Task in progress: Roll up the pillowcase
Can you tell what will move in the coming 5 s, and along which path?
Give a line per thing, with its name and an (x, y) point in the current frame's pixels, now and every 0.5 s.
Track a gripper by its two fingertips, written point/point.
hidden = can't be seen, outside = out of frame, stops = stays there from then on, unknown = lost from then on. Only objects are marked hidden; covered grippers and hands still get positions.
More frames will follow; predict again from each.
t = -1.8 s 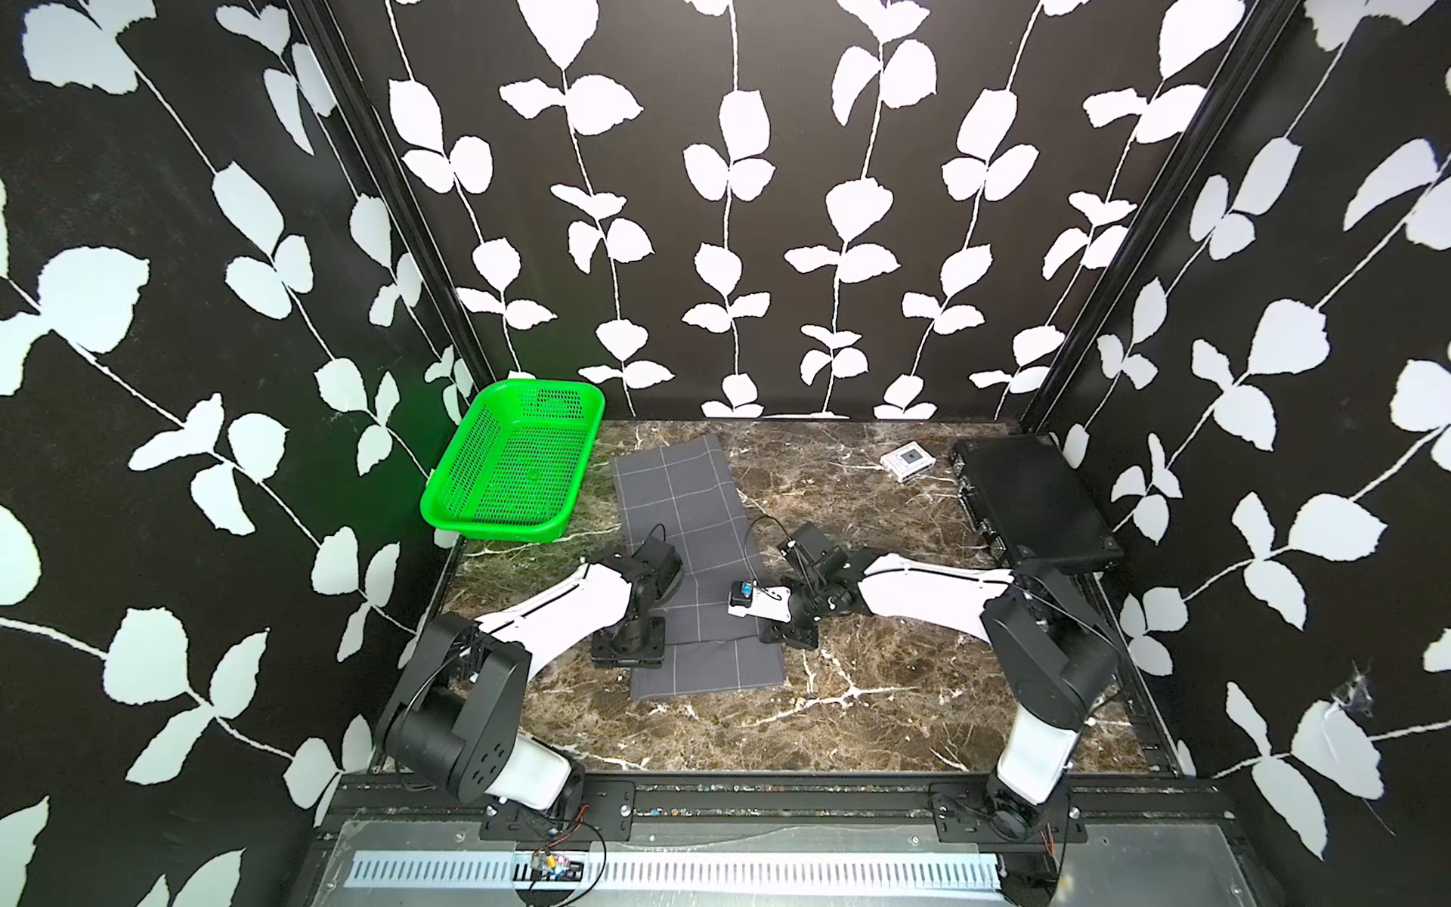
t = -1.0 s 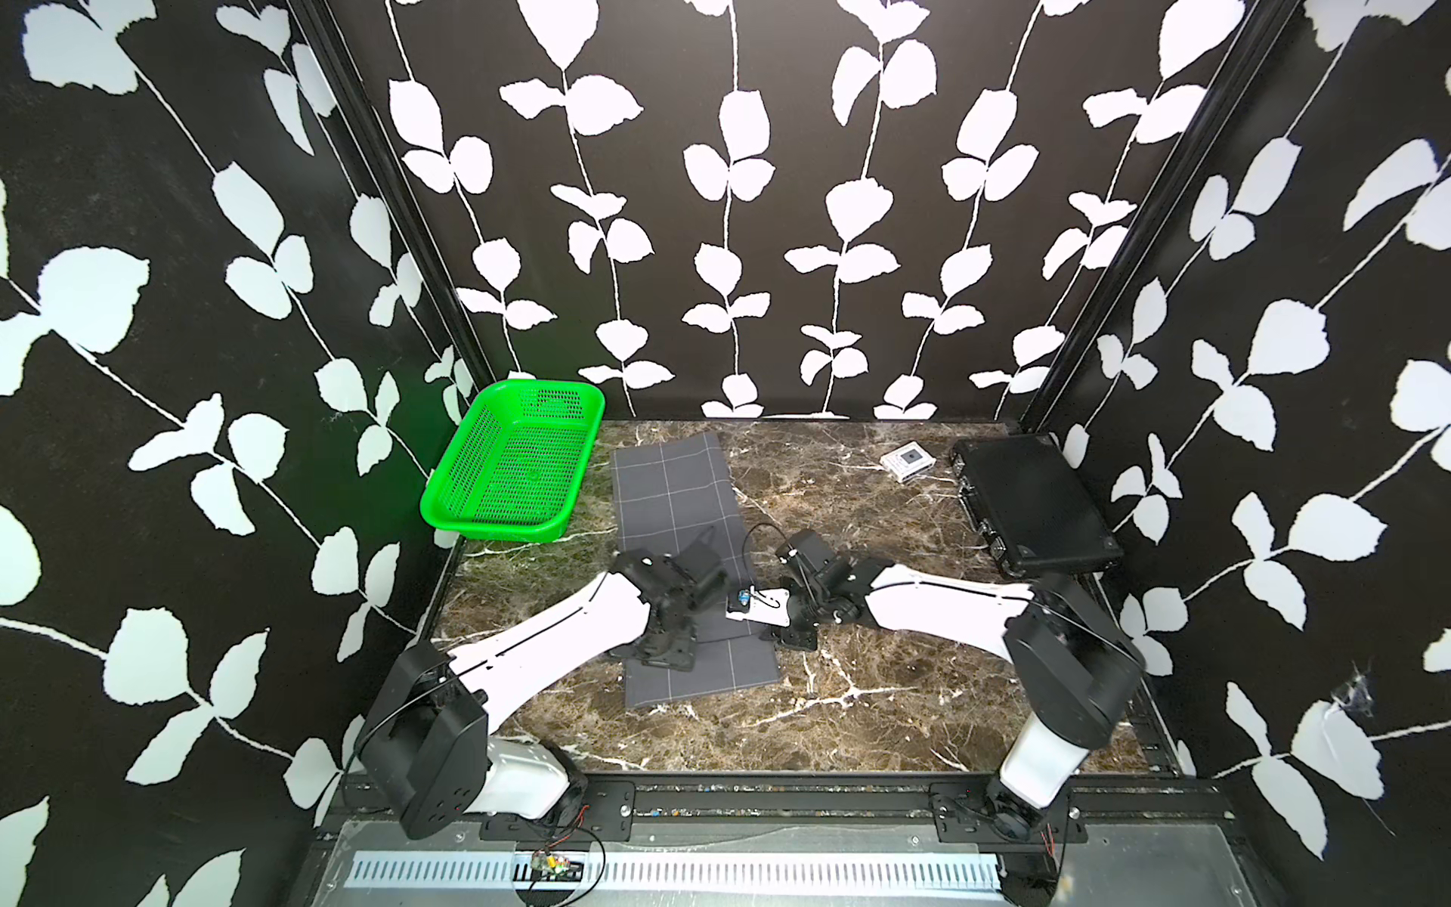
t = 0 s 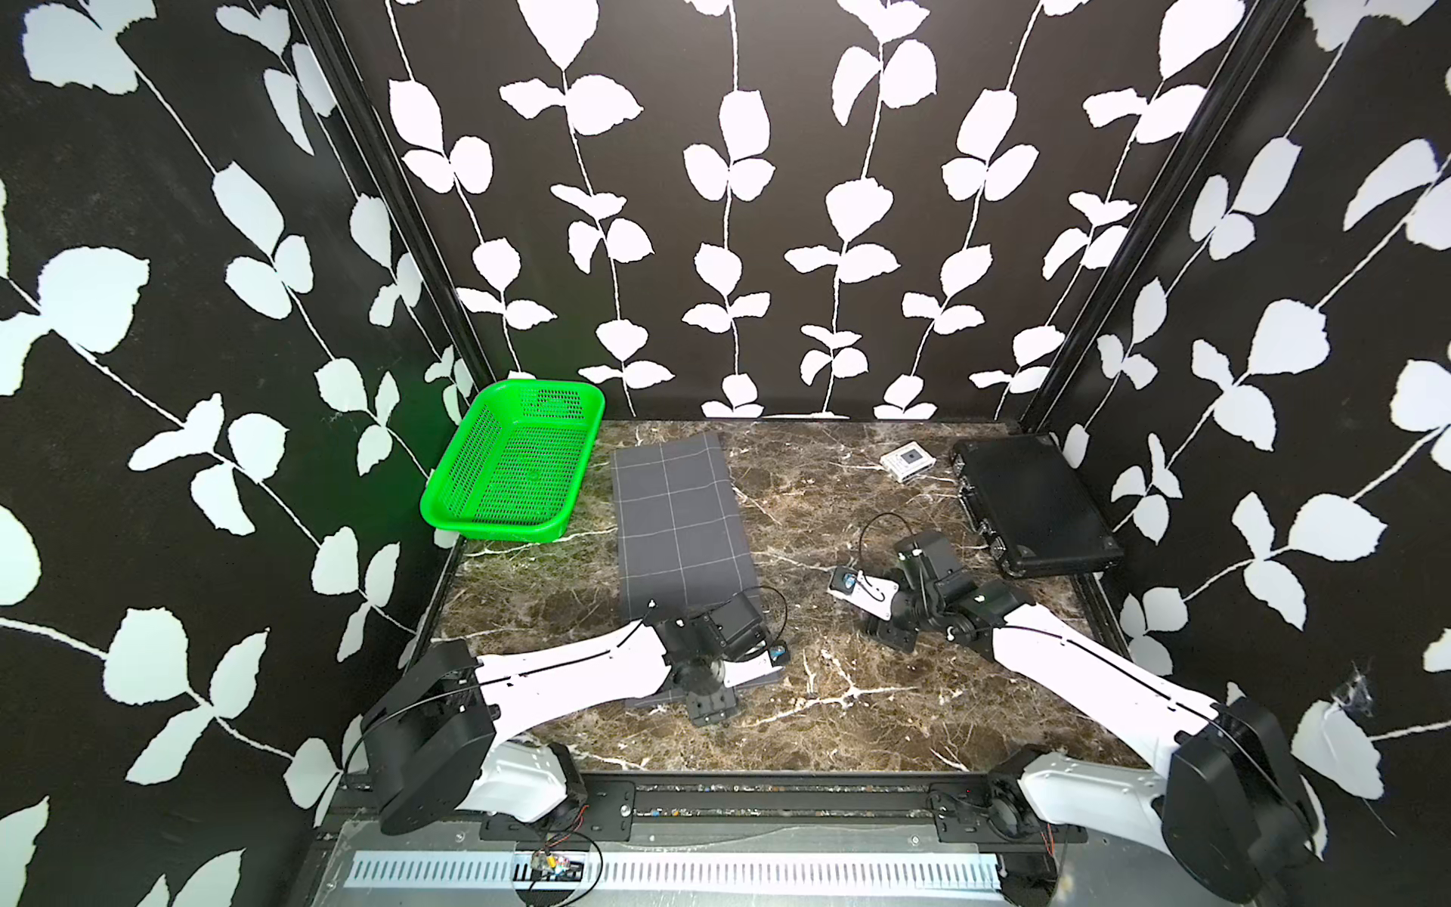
grey checked pillowcase: (689, 576) (691, 579) (693, 582) (700, 587) (708, 591) stops
robot's left gripper: (713, 659)/(724, 707) (701, 672)/(702, 699) (714, 684)/(714, 684) (758, 712)/(758, 713) (758, 694)/(760, 699) (747, 666)/(749, 674) (743, 646)/(745, 654) (731, 627)/(735, 637) (700, 614)/(714, 627) (692, 640)/(709, 653) (684, 645)/(697, 663)
robot's right gripper: (855, 625)/(865, 595) (856, 625)/(867, 594) (854, 628)/(867, 592) (857, 634)/(871, 593) (864, 656)/(877, 609) (845, 675)/(854, 626) (803, 674)/(809, 631) (789, 674)/(790, 636) (774, 661)/(775, 625) (778, 634)/(780, 617) (779, 626)/(781, 618)

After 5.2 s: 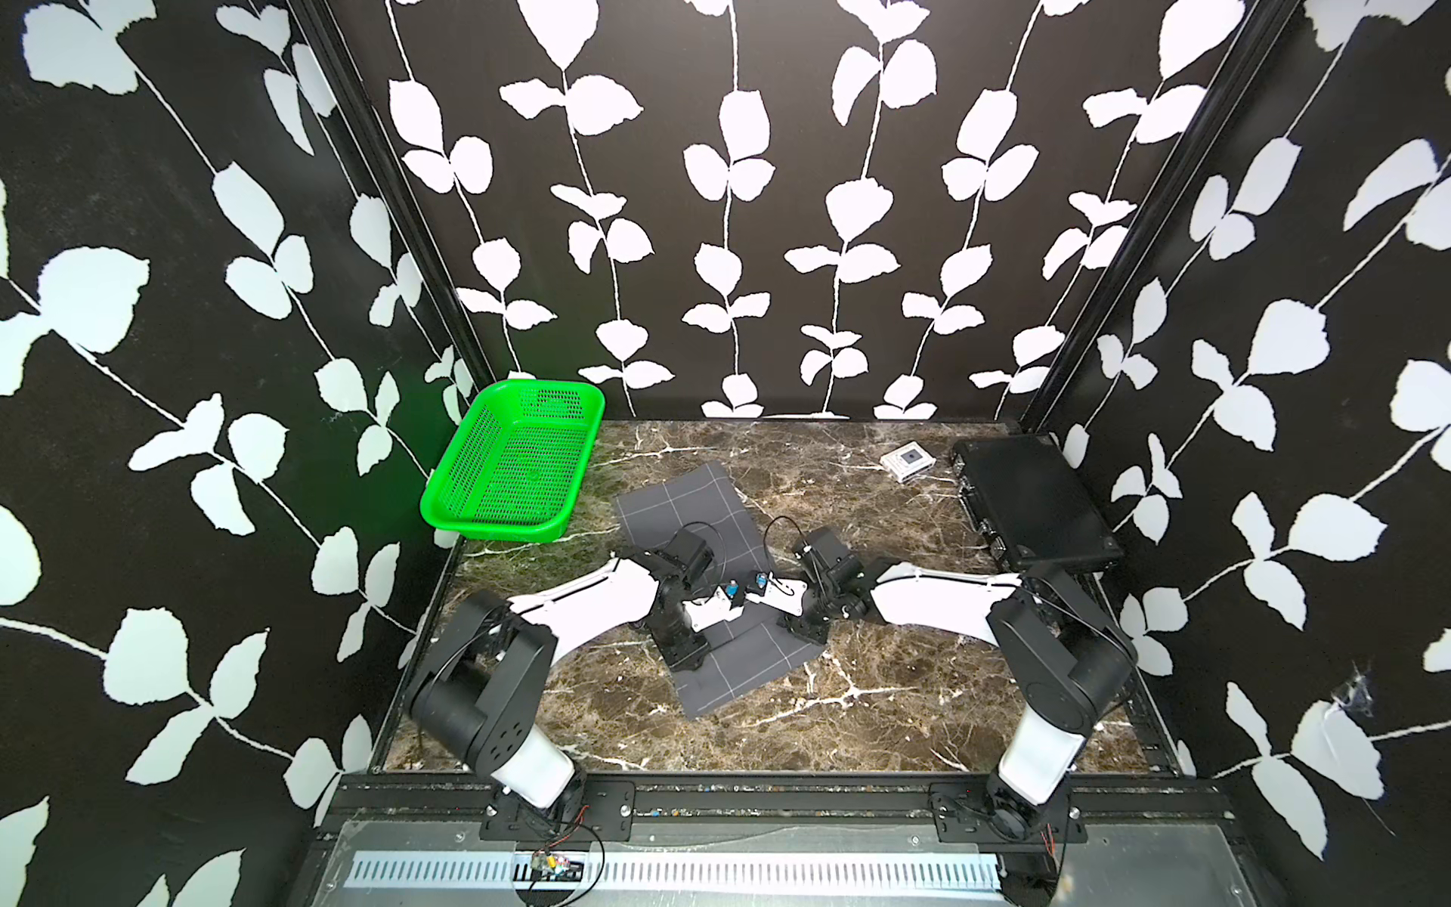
grey checked pillowcase: (719, 590) (719, 592) (717, 590) (722, 597) (728, 605) (754, 638) (762, 645) (759, 637) stops
robot's left gripper: (688, 649)/(699, 667) (688, 650)/(696, 667) (690, 643)/(697, 661) (690, 634)/(700, 653) (692, 606)/(704, 625) (713, 602)/(725, 619) (724, 596)/(735, 612) (716, 577)/(729, 594) (680, 572)/(699, 589) (703, 636)/(718, 655) (709, 653)/(722, 673)
robot's right gripper: (780, 624)/(782, 616) (782, 632)/(786, 607) (768, 699)/(760, 664) (765, 676)/(763, 665) (783, 698)/(783, 694) (807, 746)/(806, 743) (792, 717)/(790, 706) (779, 685)/(778, 673) (780, 674)/(780, 663) (782, 668)/(782, 664) (793, 674)/(794, 668)

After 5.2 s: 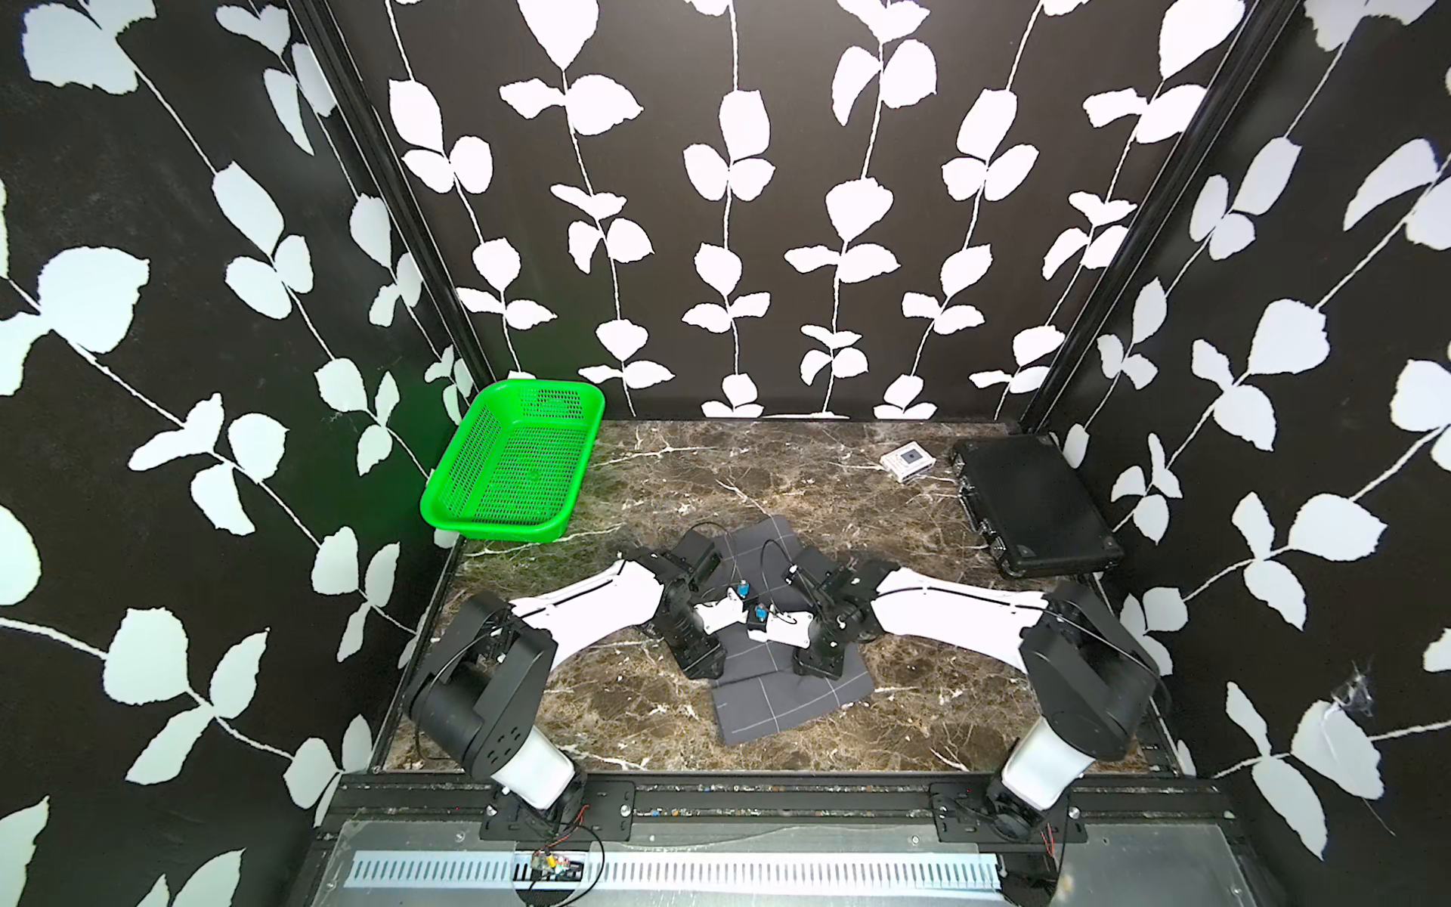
grey checked pillowcase: (771, 633) (773, 633) (774, 633) (776, 626) (777, 616) (778, 605) (776, 607) (775, 608) (773, 610) (772, 595) (771, 580)
robot's left gripper: (708, 656)/(720, 677) (711, 639)/(723, 662) (725, 670)/(730, 697) (721, 667)/(725, 691) (722, 648)/(725, 672) (712, 628)/(716, 655) (699, 620)/(705, 646) (690, 614)/(697, 640) (692, 584)/(700, 612) (687, 586)/(696, 614) (690, 605)/(698, 634)
robot's right gripper: (797, 672)/(799, 659) (824, 654)/(832, 640) (843, 659)/(853, 651) (845, 657)/(856, 649) (820, 674)/(828, 649) (808, 712)/(806, 678) (788, 700)/(786, 670) (780, 682)/(780, 678) (783, 683)/(783, 682) (777, 664)/(779, 660) (780, 637)/(781, 635)

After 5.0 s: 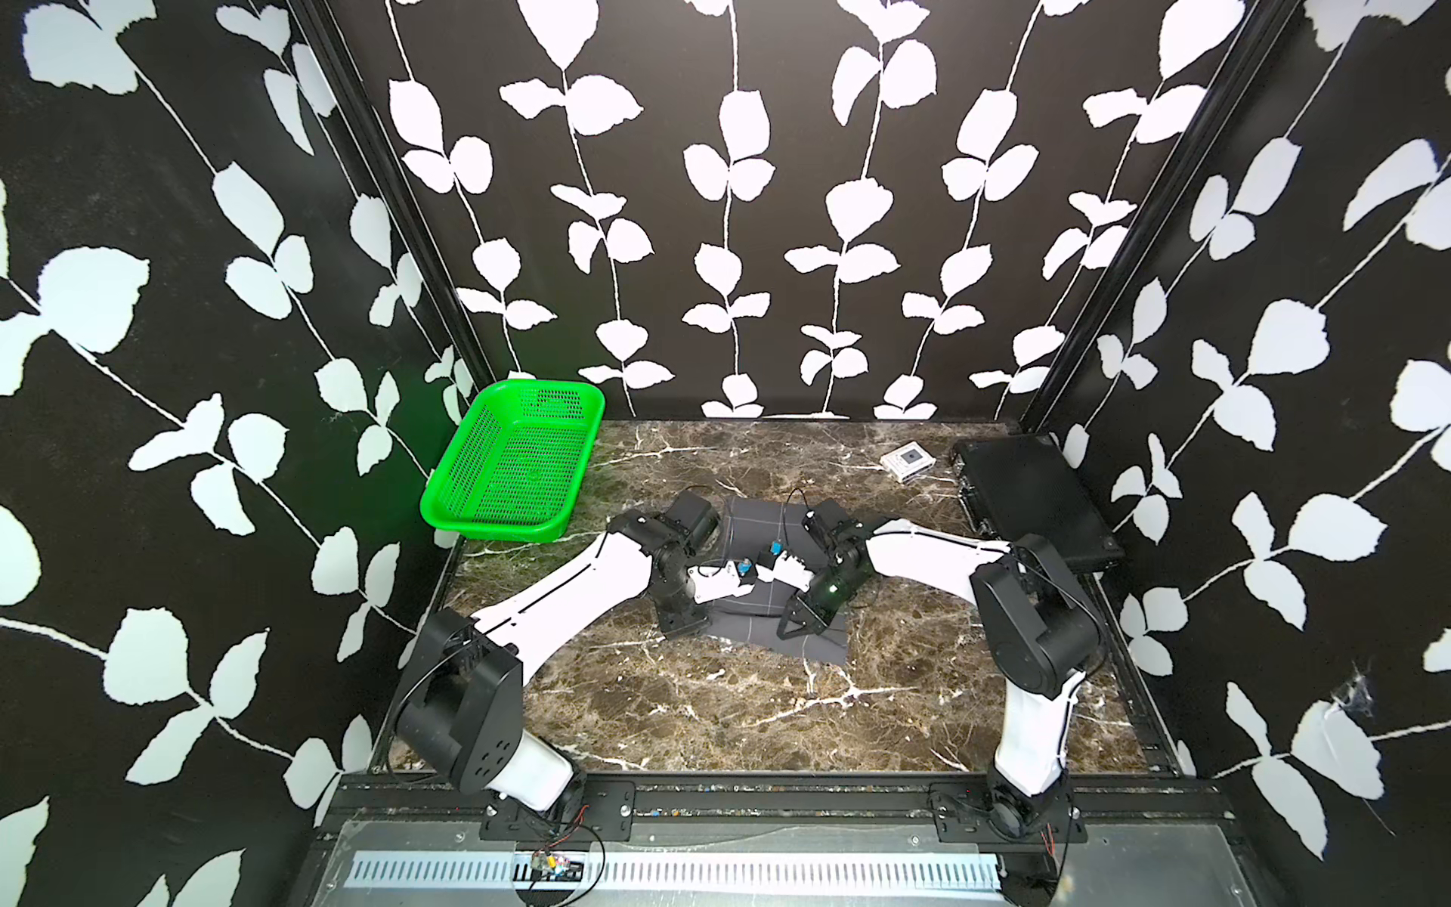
grey checked pillowcase: (771, 580) (771, 610) (775, 608) (780, 603) (782, 596) (784, 595) (782, 592) (777, 588) stops
robot's left gripper: (690, 605)/(698, 634) (687, 601)/(695, 630) (696, 598)/(705, 626) (710, 593)/(718, 618) (708, 581)/(718, 603) (699, 584)/(710, 604) (694, 569)/(709, 587) (707, 584)/(726, 596) (689, 587)/(713, 595) (707, 638)/(735, 624) (737, 639)/(754, 616)
robot's right gripper: (780, 637)/(781, 635) (774, 672)/(774, 671) (777, 656)/(779, 656) (791, 626)/(798, 626) (803, 607)/(813, 603) (823, 628)/(832, 623) (814, 633)/(821, 630) (808, 626)/(818, 622) (808, 622)/(821, 617) (814, 601)/(836, 591) (832, 594)/(857, 584)

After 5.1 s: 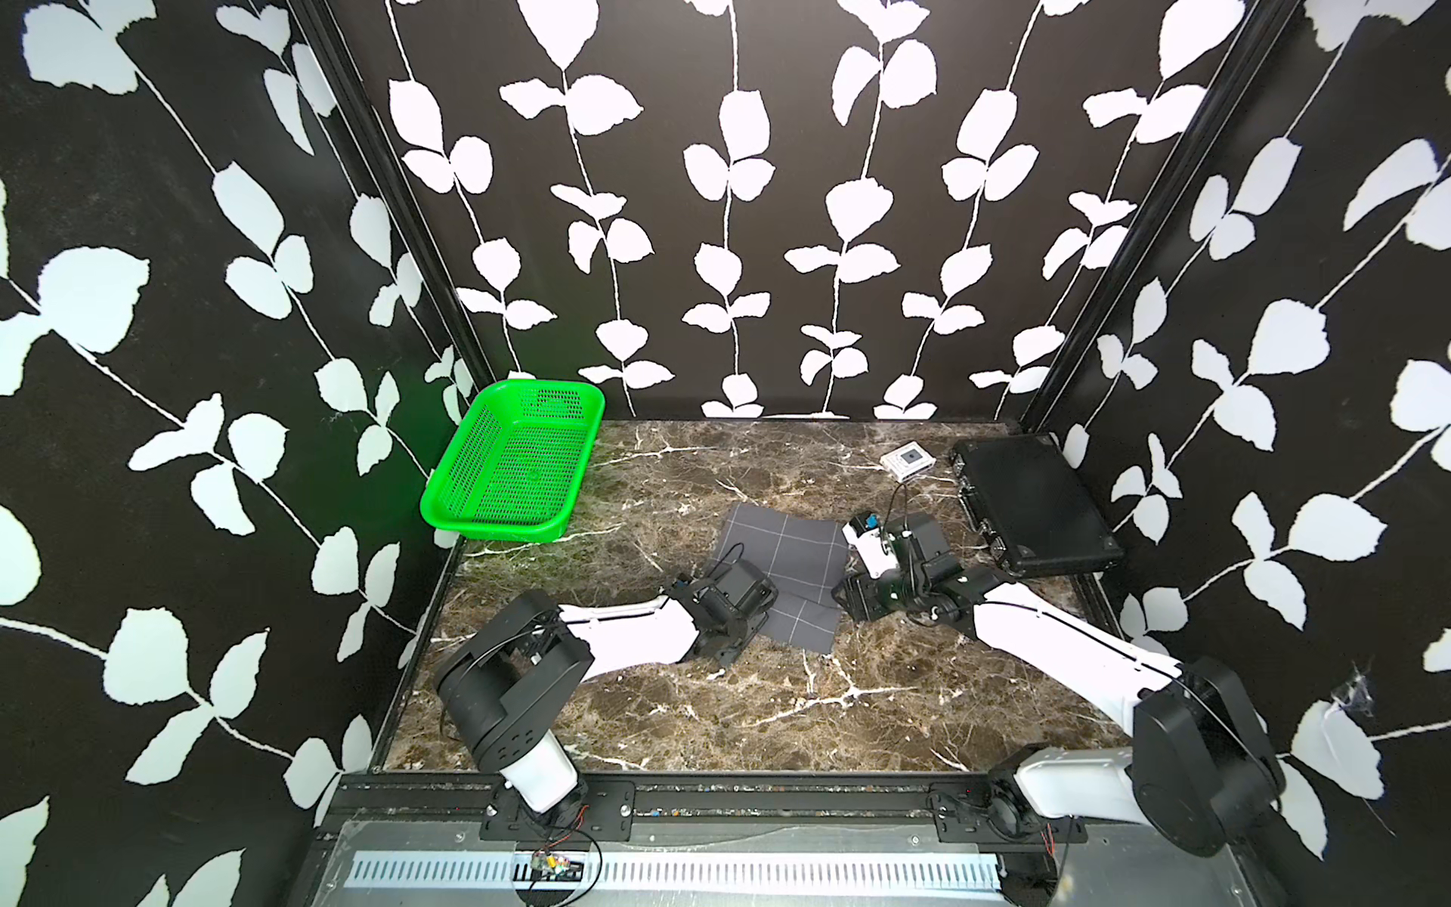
grey checked pillowcase: (780, 576) (778, 579) (776, 583) (774, 587) (765, 601) (762, 609) (766, 604) (768, 594) (766, 585) stops
robot's left gripper: (738, 636)/(754, 614) (731, 633)/(748, 608) (748, 626)/(760, 607) (742, 621)/(742, 621) (711, 644)/(717, 640) (712, 634)/(721, 630) (731, 606)/(739, 601) (746, 585)/(746, 585) (732, 581)/(732, 581) (739, 566)/(739, 566) (756, 555)/(762, 552)
robot's right gripper: (833, 594)/(858, 584) (834, 594)/(859, 584) (834, 593)/(859, 584) (833, 603)/(858, 592) (819, 595)/(841, 584) (815, 595)/(830, 588) (815, 598)/(829, 592) stops

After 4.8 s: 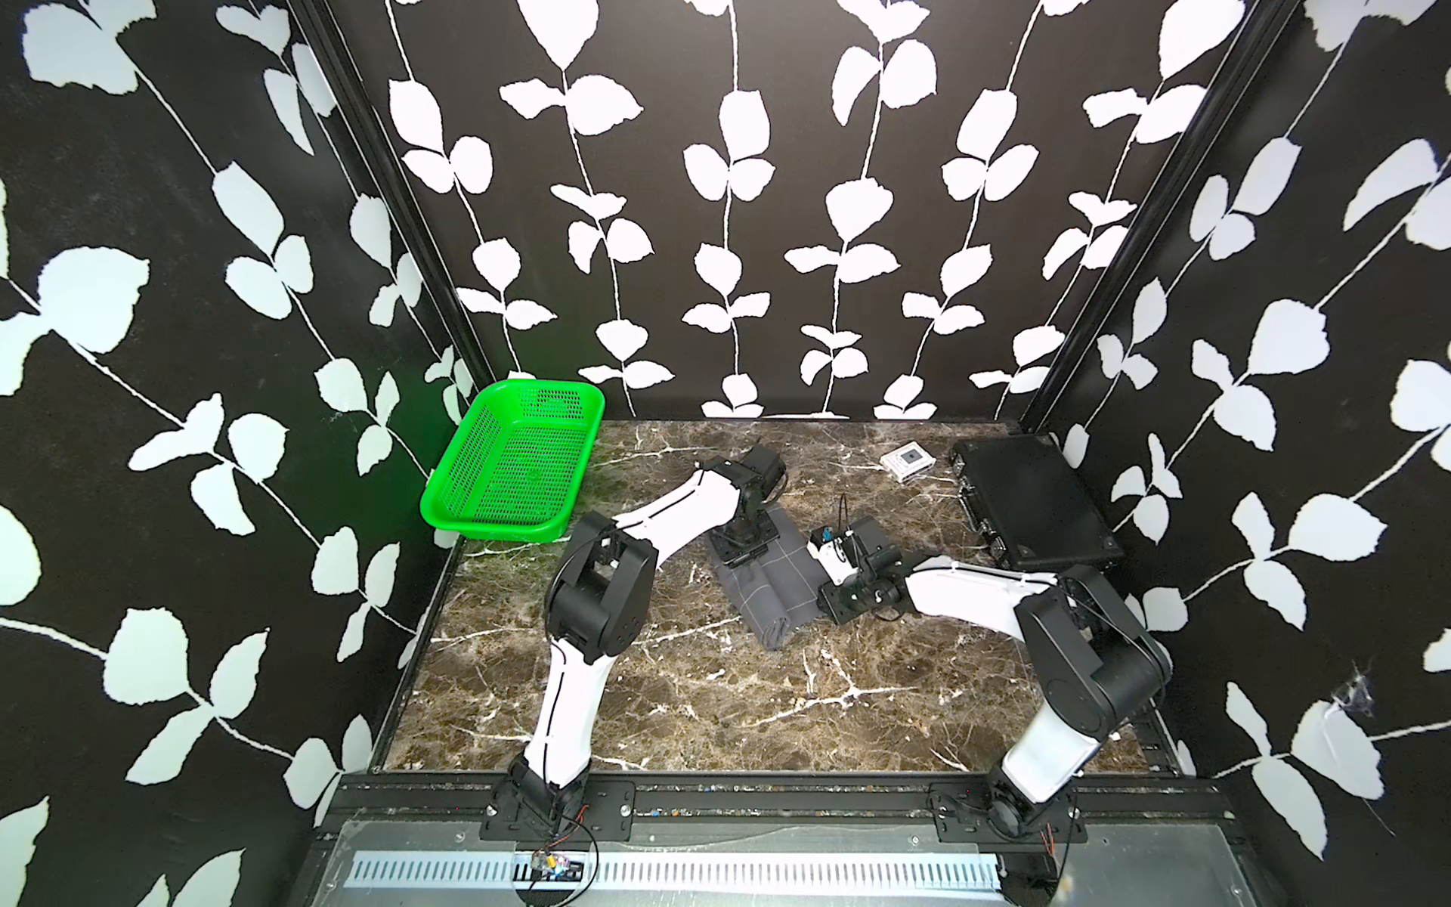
robot's left gripper: (749, 559)/(751, 557) (766, 551)/(778, 544) (775, 520)/(794, 513) (738, 507)/(757, 506) (731, 521)/(747, 523) (728, 520)/(737, 522) (726, 522)/(736, 523) (715, 517)/(734, 521) (697, 490)/(723, 496) (695, 509)/(724, 515) (714, 506)/(744, 511)
robot's right gripper: (818, 605)/(831, 599) (815, 591)/(830, 583) (787, 613)/(796, 605) (799, 621)/(808, 615) (804, 616)/(814, 609) (761, 621)/(781, 594) (766, 613)/(782, 582) (771, 601)/(772, 598) (761, 606)/(763, 605) (781, 592)/(783, 593) (817, 588)/(822, 594)

